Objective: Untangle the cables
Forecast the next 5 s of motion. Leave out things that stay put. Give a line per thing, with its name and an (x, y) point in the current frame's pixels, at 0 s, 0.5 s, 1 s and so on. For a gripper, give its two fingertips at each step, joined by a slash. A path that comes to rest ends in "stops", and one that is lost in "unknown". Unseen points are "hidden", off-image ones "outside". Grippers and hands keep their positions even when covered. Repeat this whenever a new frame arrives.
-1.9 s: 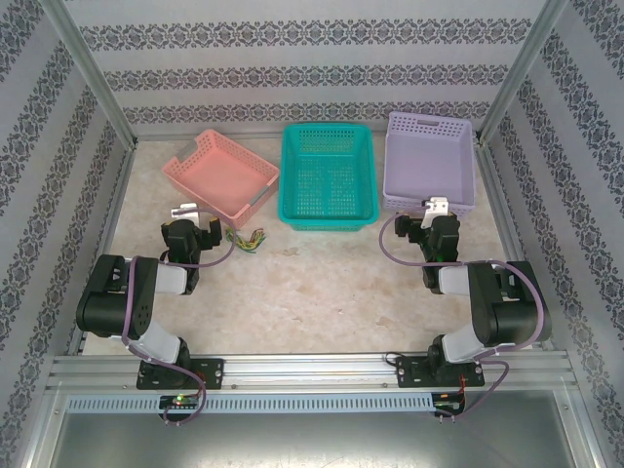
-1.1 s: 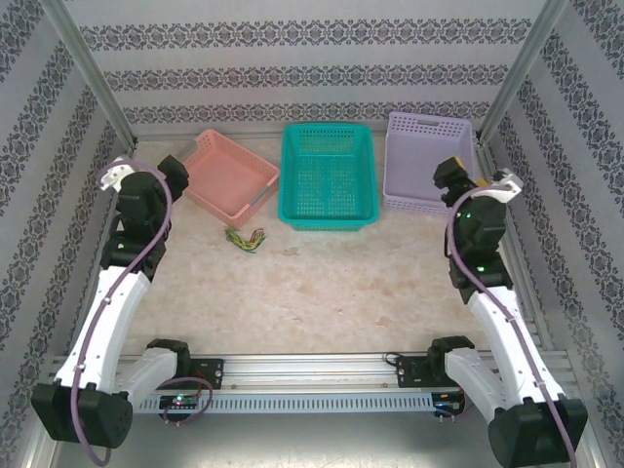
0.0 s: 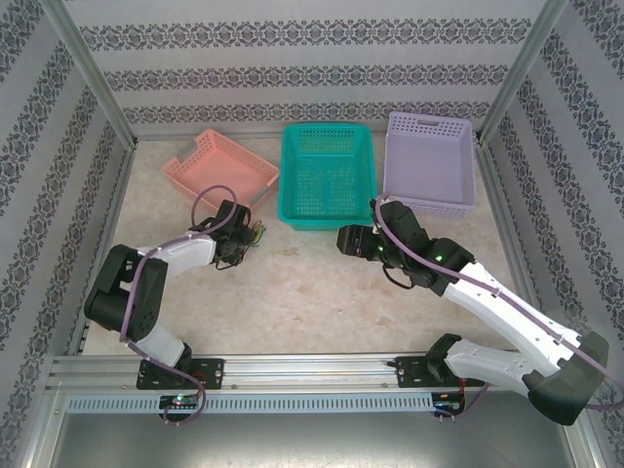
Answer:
bundle of multicolored cables: (248, 238) (247, 245) (236, 262) (243, 261) (264, 252) (284, 242) (292, 230) (301, 218) (308, 217) (313, 221) (314, 220)
robot's left gripper: (239, 252)/(249, 238) (251, 247)/(251, 247) (226, 272)/(236, 254) (217, 278)/(226, 257) (241, 266)/(241, 265) (279, 239)/(280, 239) (281, 232)/(282, 232) (289, 230)/(289, 230) (306, 210)/(307, 210) (311, 221)/(312, 220) (309, 213)/(309, 213)
robot's right gripper: (343, 236)/(367, 239) (336, 242)/(361, 245) (330, 246)/(355, 248) (328, 247)/(353, 248) (302, 253)/(329, 250) (290, 242)/(313, 239) (306, 240)/(306, 241) (316, 223)/(319, 238) (332, 233)/(355, 220) (323, 252)/(334, 215) (317, 235)/(319, 230)

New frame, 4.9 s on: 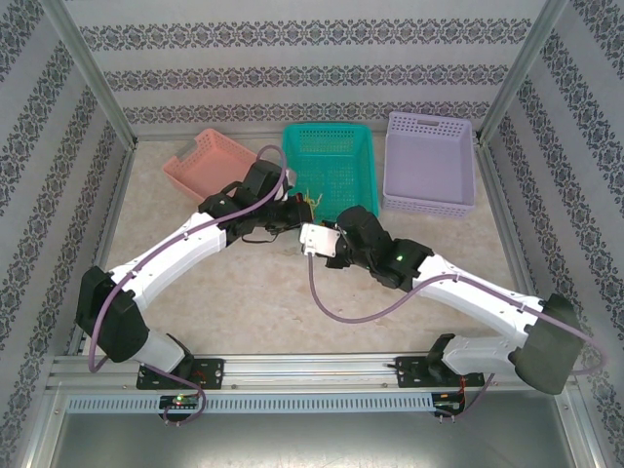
bundle of multicolored cables: (312, 220) (322, 221) (329, 222) (325, 227) (320, 233) (314, 243) (310, 251) (313, 251) (316, 251) (320, 250) (324, 248)
robot's left gripper: (310, 217)/(311, 217) (296, 213)/(296, 213) (270, 213)/(285, 191) (300, 230)/(319, 208) (291, 224)/(318, 197) (308, 232)/(324, 222) (286, 227)/(288, 224) (271, 227)/(272, 224) (247, 232)/(256, 211) (281, 244)/(288, 230) (278, 237)/(287, 221)
robot's right gripper: (317, 240)/(320, 230) (307, 237)/(309, 237) (330, 244)/(333, 240) (328, 250)/(330, 246) (327, 252)/(329, 247) (322, 251)/(323, 247) (310, 254)/(312, 250) (300, 251)/(301, 250) (324, 266)/(326, 264) (323, 266)/(325, 264) (327, 254)/(329, 254)

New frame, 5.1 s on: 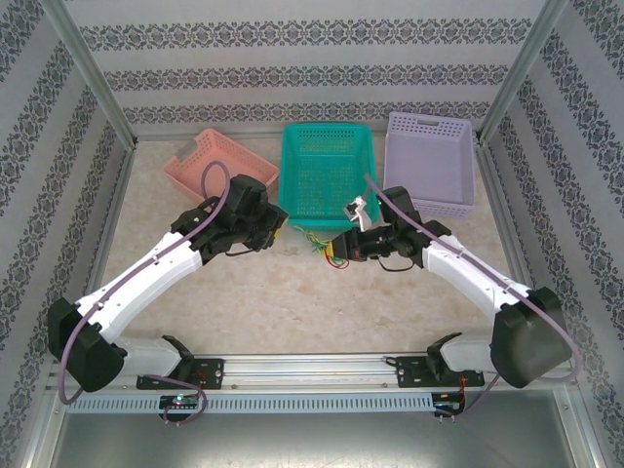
bundle of multicolored cables: (325, 248) (324, 244) (324, 247) (326, 253) (326, 254) (324, 255) (331, 265) (335, 262) (333, 254) stops
robot's left gripper: (280, 229)/(285, 220) (302, 241)/(309, 229) (300, 228)/(309, 215) (300, 238)/(307, 231) (303, 244)/(311, 236) (307, 239)/(307, 239) (274, 240)/(274, 240) (293, 246)/(298, 238) (307, 252)/(312, 243) (312, 245)/(315, 240) (310, 241)/(310, 241)
robot's right gripper: (327, 253)/(329, 253) (324, 247)/(326, 248) (325, 255)/(327, 255) (327, 257)/(329, 257) (328, 258)/(330, 258) (328, 258)/(331, 257) (339, 285)/(341, 283) (346, 276)/(348, 273) (341, 265)/(343, 262) stops

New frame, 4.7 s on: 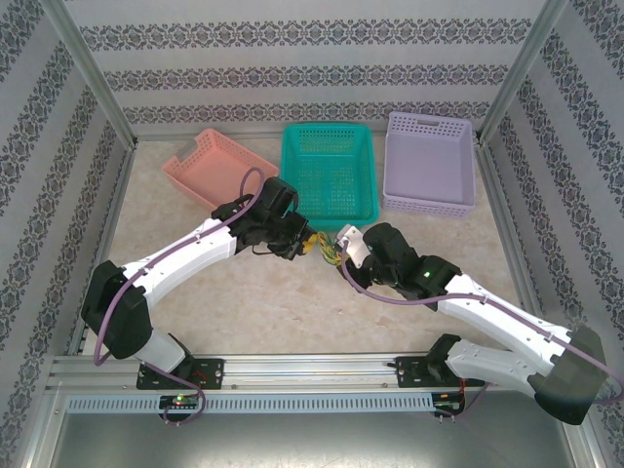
bundle of multicolored cables: (331, 253) (330, 249) (331, 251) (326, 257) (321, 263) (319, 261) (319, 256) (317, 252) (315, 247) stops
robot's left gripper: (312, 244)/(314, 240) (298, 236)/(298, 236) (283, 238)/(283, 238) (258, 228)/(260, 221) (303, 249)/(311, 231) (305, 249)/(316, 231) (304, 255)/(316, 237) (312, 244)/(312, 243) (302, 240)/(303, 239) (297, 244)/(299, 242) (300, 245)/(301, 243)
robot's right gripper: (340, 265)/(342, 262) (339, 263)/(341, 260) (338, 264)/(340, 262) (335, 262)/(336, 262) (320, 263)/(322, 263) (320, 262)/(323, 261) (319, 261)/(321, 260) (320, 250)/(322, 250) (315, 236)/(322, 243) (324, 291)/(339, 255) (317, 262)/(318, 247)

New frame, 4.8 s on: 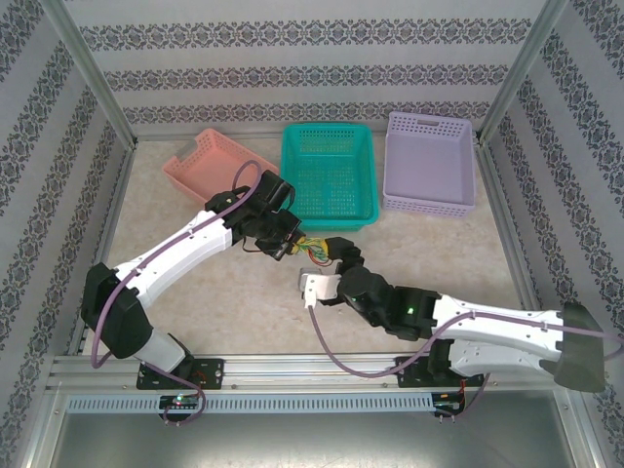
bundle of multicolored cables: (311, 249) (312, 245) (309, 239) (310, 240) (307, 238) (304, 235) (301, 234) (299, 234) (298, 234) (296, 232) (303, 231)
robot's left gripper: (299, 244)/(301, 243) (299, 242)/(300, 240) (295, 234)/(297, 233) (294, 234)/(295, 232) (294, 232)/(295, 231) (291, 225)/(292, 224) (289, 225)/(290, 224) (293, 223)/(294, 223) (290, 224)/(292, 224) (273, 221)/(274, 221) (264, 232)/(265, 231)
robot's right gripper: (317, 273)/(324, 244) (319, 250)/(319, 250) (318, 248)/(318, 247) (327, 269)/(344, 240) (311, 246)/(325, 236) (313, 239)/(313, 240) (316, 211)/(326, 215) (298, 238)/(309, 240) (300, 235)/(300, 236) (332, 232)/(332, 232) (343, 234)/(343, 234)

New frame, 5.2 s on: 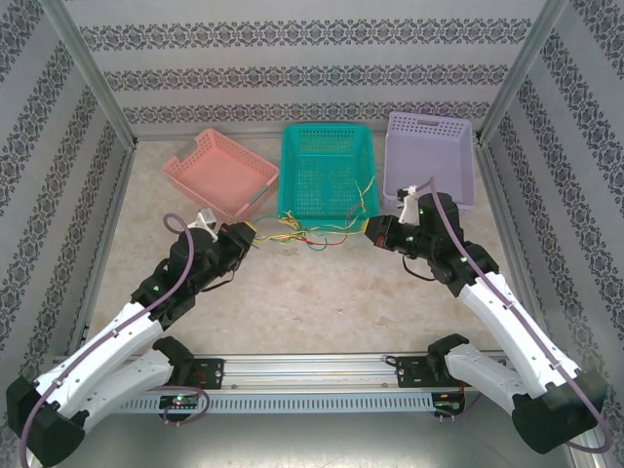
bundle of multicolored cables: (307, 230) (305, 233) (303, 235) (300, 240) (296, 256) (293, 270) stops
robot's left gripper: (253, 229)/(254, 228) (221, 223)/(222, 221) (217, 224)/(219, 223) (214, 238)/(216, 236) (216, 251)/(217, 250) (207, 293)/(222, 276) (251, 267)/(266, 255) (229, 294)/(235, 288) (237, 290)/(248, 282) (241, 288)/(249, 284) (238, 278)/(238, 278)
robot's right gripper: (366, 226)/(366, 226) (392, 219)/(393, 219) (403, 215)/(404, 215) (404, 225)/(404, 225) (395, 232)/(396, 232) (385, 273)/(386, 273) (384, 258)/(399, 263) (318, 286)/(335, 272) (305, 285)/(320, 268) (309, 285)/(324, 269) (322, 270)/(326, 266)

